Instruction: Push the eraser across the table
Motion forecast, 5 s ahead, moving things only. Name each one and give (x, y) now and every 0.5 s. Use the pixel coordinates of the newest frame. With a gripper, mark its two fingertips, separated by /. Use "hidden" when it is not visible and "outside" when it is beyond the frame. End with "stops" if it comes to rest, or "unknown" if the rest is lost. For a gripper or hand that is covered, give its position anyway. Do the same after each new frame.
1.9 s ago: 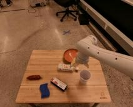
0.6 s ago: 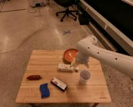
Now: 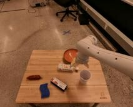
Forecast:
robot's right gripper: (86, 67)/(70, 66) (86, 68)/(71, 68) (89, 77)/(73, 76) (90, 85)/(73, 83) (83, 88)/(68, 86) (81, 87)/(66, 85) (80, 87)/(66, 85) (81, 87)/(67, 85) (83, 87)/(70, 86) (84, 87)/(70, 87) (81, 87)/(67, 89)

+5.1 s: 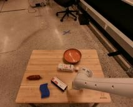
black eraser with white and red label: (59, 84) (58, 83) (56, 82) (55, 80) (53, 79) (54, 79) (54, 79) (53, 79) (53, 78) (52, 78) (50, 77)
robot's right gripper: (80, 87)/(66, 89) (78, 87)/(64, 89) (76, 84)/(62, 87) (73, 81)/(60, 85) (70, 78)/(57, 83) (69, 77)/(56, 81) (71, 80)/(57, 84) (73, 81)/(59, 86) (73, 80)/(60, 84) (71, 79)/(58, 83) (68, 78)/(55, 82)

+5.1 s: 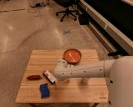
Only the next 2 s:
black eraser with white and red label: (49, 77) (48, 75) (46, 74) (45, 72) (44, 72)
robot's right gripper: (68, 77)/(55, 82) (66, 75)/(53, 81) (63, 73)/(50, 79) (61, 71)/(49, 77) (60, 70)/(48, 76)

